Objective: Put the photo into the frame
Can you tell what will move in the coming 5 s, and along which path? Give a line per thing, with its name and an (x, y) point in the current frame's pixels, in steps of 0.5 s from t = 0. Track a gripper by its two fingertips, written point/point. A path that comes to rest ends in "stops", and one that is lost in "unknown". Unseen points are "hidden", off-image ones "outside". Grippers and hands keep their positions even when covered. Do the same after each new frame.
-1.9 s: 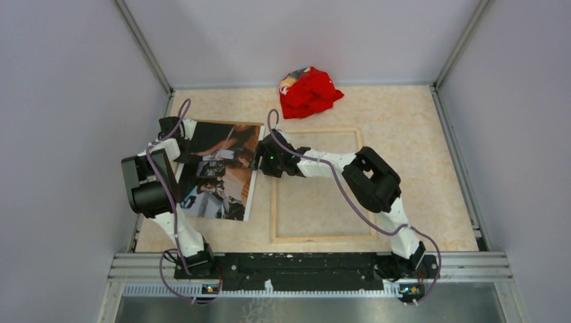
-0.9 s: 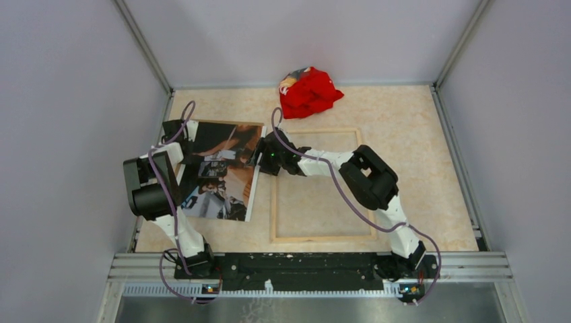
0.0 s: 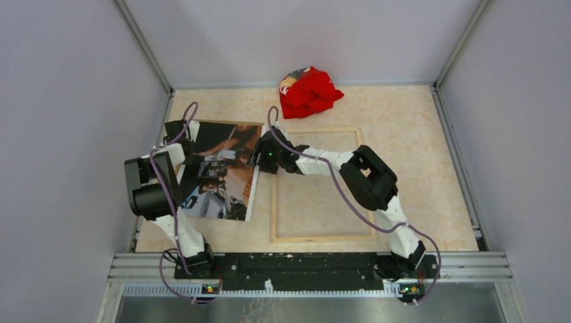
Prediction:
printed photo with white back: (221, 170) (221, 170) (220, 170) (219, 170) (253, 148) (287, 126) (317, 137) (342, 172) (322, 185) (322, 186) (315, 183)
robot's left gripper: (181, 160)/(182, 161) (181, 160)/(182, 161) (181, 160)/(182, 161) (181, 160)/(182, 161) (173, 160)/(181, 161) (158, 146)/(182, 150) (165, 144)/(190, 148) (170, 145)/(194, 149) (172, 150)/(195, 154) stops
robot's right gripper: (246, 165)/(258, 169) (246, 167)/(257, 170) (243, 164)/(254, 168) (239, 162)/(248, 166) (247, 165)/(247, 165) (274, 139)/(274, 139) (362, 130)/(362, 130) (322, 164)/(322, 164) (288, 176)/(288, 176) (288, 181)/(288, 181) (286, 168)/(286, 168)

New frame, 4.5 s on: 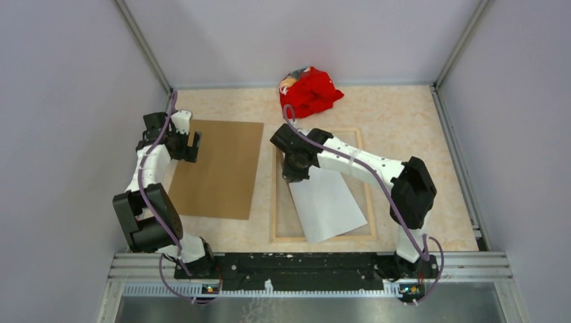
printed photo with white back: (322, 186) (315, 182) (308, 179) (317, 180) (326, 182) (331, 184) (329, 184) stops
robot's right gripper: (289, 181)/(289, 181) (285, 167)/(285, 167) (292, 153)/(292, 153) (302, 157)/(302, 157) (296, 170)/(296, 170) (303, 172)/(303, 172) (303, 174)/(304, 174) (290, 175)/(315, 177) stops

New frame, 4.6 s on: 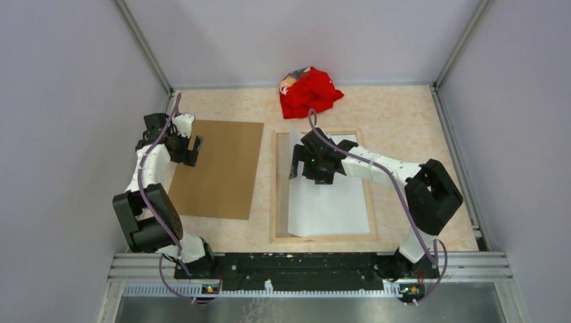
robot's left gripper: (172, 154)/(195, 160) (172, 153)/(195, 160) (173, 153)/(196, 160) (173, 153)/(196, 161) (163, 151)/(186, 158) (158, 165)/(167, 167) (165, 170)/(170, 171) (170, 170)/(172, 170) (174, 168)/(174, 168) (173, 167)/(173, 167) (165, 167)/(165, 167)
robot's right gripper: (291, 177)/(315, 182) (289, 175)/(312, 181) (289, 174)/(312, 180) (287, 172)/(310, 179) (281, 175)/(304, 179) (243, 176)/(264, 179) (242, 179)/(263, 183) (233, 174)/(254, 180) (235, 167)/(249, 177) (228, 156)/(245, 166) (236, 170)/(256, 177)

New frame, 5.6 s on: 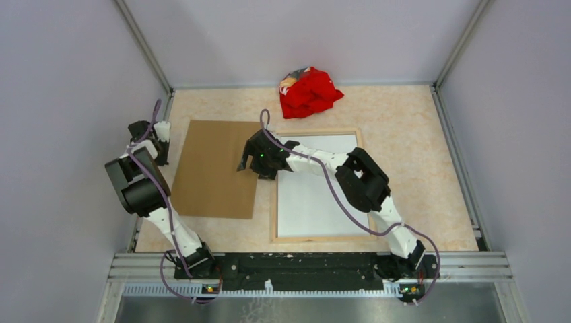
brown backing board: (218, 169) (217, 168) (217, 168) (216, 168) (218, 167) (226, 163) (242, 168) (244, 158) (251, 119) (268, 100) (256, 110)
robot's left gripper: (163, 163)/(163, 163) (177, 158)/(177, 158) (180, 158)/(180, 158) (179, 156)/(179, 156) (179, 156)/(179, 156) (201, 155)/(201, 155) (211, 157)/(211, 157) (203, 143)/(221, 154) (206, 116)/(224, 142) (222, 142)/(232, 170) (222, 130)/(231, 153)
robot's right gripper: (238, 170)/(258, 177) (240, 167)/(259, 175) (236, 164)/(256, 172) (234, 163)/(252, 173) (231, 160)/(247, 171) (232, 147)/(245, 159) (255, 157)/(264, 164) (265, 157)/(265, 157) (280, 113)/(280, 113) (298, 99)/(298, 99) (286, 109)/(286, 109)

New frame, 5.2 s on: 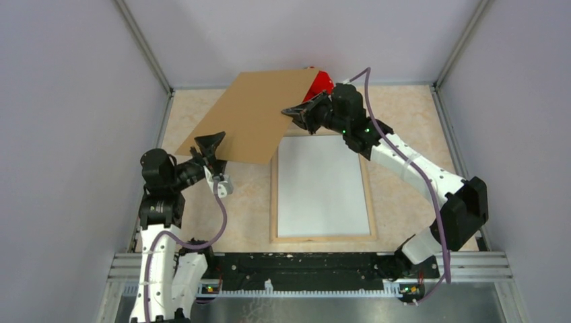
brown backing board: (250, 115) (248, 111) (252, 118) (256, 136) (255, 142) (256, 129) (286, 109) (326, 99) (310, 134) stops
robot's left gripper: (226, 134)/(231, 148) (224, 130)/(224, 130) (223, 123)/(223, 123) (228, 147)/(228, 147) (228, 147)/(228, 147) (223, 114)/(229, 139) (203, 76)/(224, 110) (206, 91)/(225, 117) (205, 120)/(222, 138) (228, 138)/(241, 156) (239, 141)/(251, 161)
robot's right gripper: (282, 112)/(282, 112) (278, 106)/(287, 116) (337, 149)/(352, 126) (304, 167)/(308, 137) (294, 152)/(298, 129) (292, 143)/(292, 143) (309, 93)/(309, 93) (352, 90)/(352, 90) (343, 124)/(343, 124) (346, 119)/(346, 119) (346, 119)/(346, 119)

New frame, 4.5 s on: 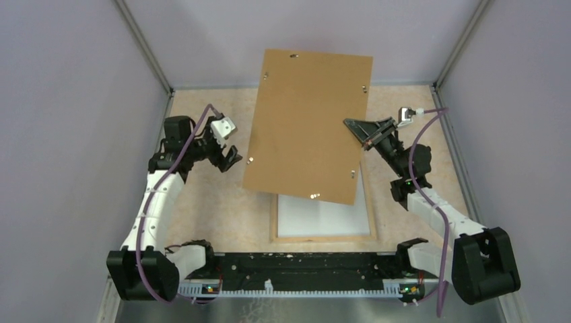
brown backing board: (309, 126) (311, 130) (318, 148) (326, 173) (327, 178) (326, 178) (323, 178) (321, 178) (321, 179) (319, 182) (317, 184)
robot's left gripper: (229, 138)/(242, 157) (239, 141)/(251, 161) (233, 144)/(247, 162) (235, 146)/(249, 164) (238, 148)/(251, 165) (239, 149)/(251, 166) (239, 150)/(251, 168) (239, 151)/(251, 169) (241, 153)/(252, 172) (247, 162)/(257, 181) (247, 162)/(258, 181)
robot's right gripper: (346, 119)/(346, 119) (346, 119)/(346, 119) (355, 135)/(355, 135) (355, 157)/(355, 157) (353, 160)/(353, 160) (353, 158)/(353, 158) (350, 160)/(350, 160) (347, 160)/(347, 160) (345, 162)/(345, 162) (343, 169)/(346, 172) (337, 175)/(352, 180)

